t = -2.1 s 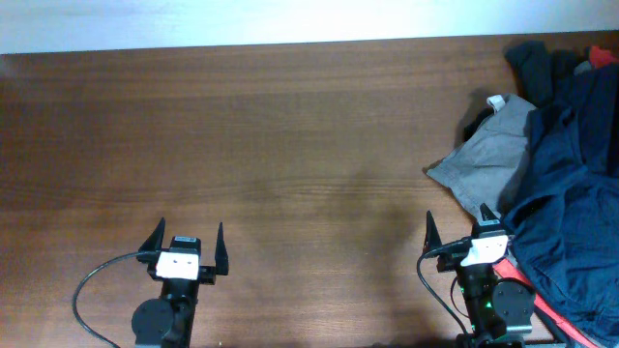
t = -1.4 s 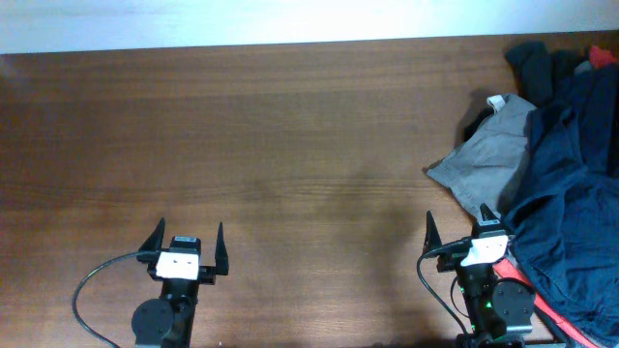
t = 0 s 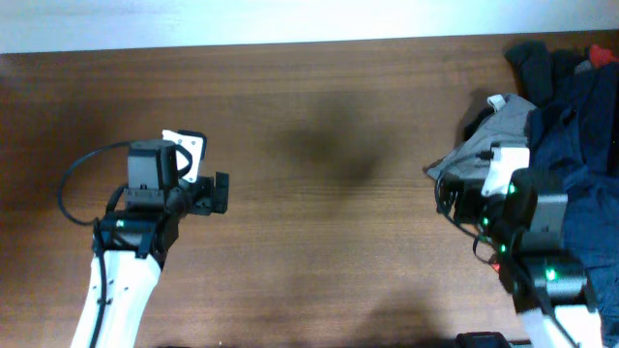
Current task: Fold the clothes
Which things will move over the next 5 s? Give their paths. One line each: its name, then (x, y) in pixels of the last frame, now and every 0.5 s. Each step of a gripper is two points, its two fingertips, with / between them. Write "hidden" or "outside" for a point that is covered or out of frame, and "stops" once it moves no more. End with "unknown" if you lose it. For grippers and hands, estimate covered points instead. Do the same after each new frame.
navy blue shorts: (573, 201) (572, 200) (569, 198) (569, 196) (568, 189) (531, 180) (481, 175) (448, 171) (435, 167) (435, 167) (429, 167)
robot's left gripper: (173, 174)/(223, 181) (184, 161)/(231, 169) (187, 149)/(225, 155) (187, 144)/(225, 150) (188, 144)/(223, 150) (188, 147)/(222, 152) (187, 147)/(222, 153) (188, 147)/(226, 153) (251, 161)/(291, 177) (322, 241)/(359, 245) (359, 261)/(395, 260)
robot's right gripper: (443, 175)/(495, 176) (551, 176)/(597, 206) (546, 175)/(574, 197) (548, 150)/(571, 169) (551, 154)/(551, 154) (416, 79)/(416, 79) (295, 146)/(295, 146) (287, 77)/(325, 63) (442, 120)/(488, 133) (465, 139)/(511, 157) (464, 143)/(511, 161)

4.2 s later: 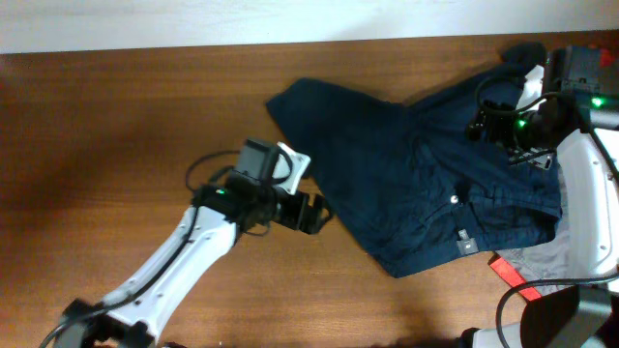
navy blue shorts: (435, 167) (435, 167) (420, 167) (396, 166) (320, 163) (280, 172) (251, 188) (237, 201) (226, 193) (236, 186) (250, 183)
robot's left gripper: (293, 195)/(329, 210) (348, 245)/(383, 249) (370, 255)/(398, 252) (364, 256)/(364, 256) (163, 184)/(174, 169) (212, 248)/(233, 222) (262, 263)/(264, 261) (207, 292)/(208, 292) (176, 279)/(177, 277) (172, 281)/(173, 280) (173, 252)/(174, 251)
robot's right gripper: (465, 131)/(510, 150) (465, 141)/(511, 159) (464, 143)/(511, 161) (464, 143)/(511, 161) (464, 143)/(511, 161) (464, 143)/(511, 161) (465, 147)/(509, 164) (424, 175)/(462, 182) (353, 185)/(381, 182) (346, 193)/(347, 193) (395, 191)/(395, 191)

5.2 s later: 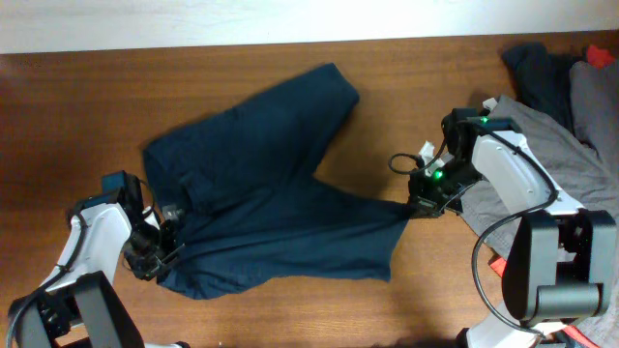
navy blue shorts: (264, 192) (239, 207) (239, 207) (239, 207) (239, 207) (239, 207) (239, 207) (239, 207) (243, 206) (254, 204) (271, 203)
robot's left gripper: (178, 264)/(178, 263) (128, 252)/(142, 243) (122, 217)/(148, 198) (140, 179)/(160, 164) (164, 173)/(181, 159) (183, 158)/(183, 158) (173, 146)/(173, 146) (174, 147)/(174, 147) (174, 147)/(174, 147) (181, 148)/(181, 148) (156, 134)/(156, 134)
robot's right gripper: (407, 216)/(407, 216) (423, 203)/(440, 208) (361, 136)/(385, 137) (349, 124)/(375, 123) (347, 130)/(373, 128) (350, 118)/(376, 116) (359, 120)/(378, 123) (332, 132)/(348, 133) (320, 139)/(324, 139) (386, 136)/(386, 136) (390, 137)/(390, 137)

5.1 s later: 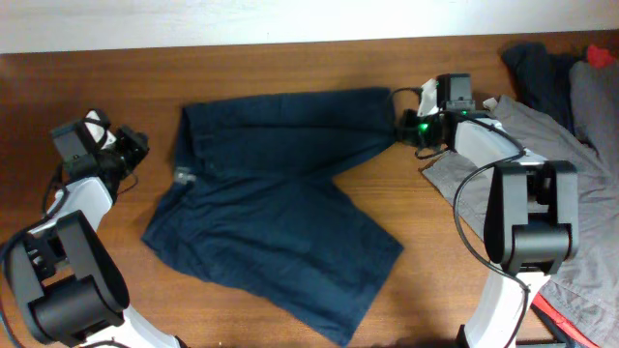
navy blue shorts: (277, 203) (285, 199) (285, 199) (285, 199) (285, 198) (285, 198) (285, 198) (285, 196) (285, 196) (298, 188) (323, 172)
robot's left gripper: (147, 136)/(147, 136) (151, 135)/(151, 135) (173, 196)/(175, 195) (168, 210)/(170, 208) (167, 209)/(170, 208) (167, 208)/(169, 206) (167, 208)/(169, 206) (166, 207)/(169, 205) (166, 207)/(169, 205) (164, 203)/(167, 201) (185, 212)/(193, 205)
robot's right gripper: (396, 130)/(398, 131) (400, 124)/(415, 130) (434, 151)/(456, 160) (381, 229)/(408, 229) (408, 202)/(408, 202) (389, 215)/(418, 214) (397, 226)/(397, 226) (415, 181)/(436, 182) (399, 230)/(416, 230) (415, 197)/(415, 197) (430, 183)/(459, 186)

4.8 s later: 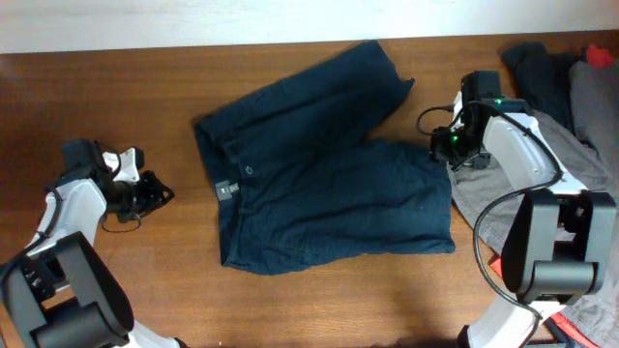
navy blue shorts: (323, 172) (323, 172) (323, 172) (323, 172) (323, 172) (323, 172) (321, 173) (313, 174) (303, 173) stops
robot's left gripper: (167, 199)/(175, 194) (223, 245)/(232, 239) (254, 231)/(254, 231) (238, 262)/(238, 262) (222, 258)/(222, 258) (217, 271)/(243, 249) (230, 273)/(247, 252) (208, 243)/(209, 243) (200, 237)/(203, 234) (199, 242)/(203, 236) (199, 248)/(204, 242)
robot's right gripper: (432, 161)/(459, 164) (430, 192)/(458, 195) (430, 190)/(458, 194) (430, 191)/(458, 194) (430, 192)/(459, 196) (430, 192)/(459, 196) (429, 192)/(459, 196) (425, 209)/(455, 214) (388, 252)/(414, 259) (374, 275)/(402, 280) (379, 272)/(410, 265)

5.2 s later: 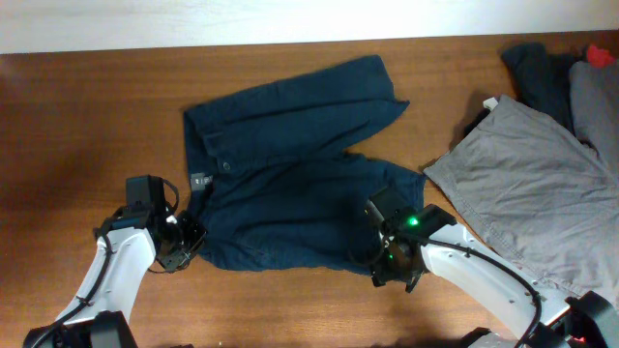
navy blue shorts: (303, 173) (303, 173) (303, 174) (302, 175) (292, 161) (286, 143) (271, 141) (263, 140) (261, 137) stops
robot's left gripper: (199, 248)/(204, 242) (199, 248)/(204, 242) (199, 248)/(204, 242) (202, 245)/(202, 245) (176, 232)/(176, 232) (157, 184)/(158, 184) (158, 151)/(159, 150) (151, 144)/(158, 135) (126, 170)/(147, 135) (135, 178)/(159, 145) (158, 185)/(177, 163)
robot's right gripper: (376, 275)/(408, 266) (370, 286)/(404, 275) (369, 294)/(408, 288) (388, 285)/(388, 285) (407, 206)/(408, 206) (395, 93)/(395, 93) (359, 74)/(360, 74) (340, 82)/(345, 79) (351, 97)/(386, 86) (354, 120)/(388, 121) (328, 129)/(359, 127)

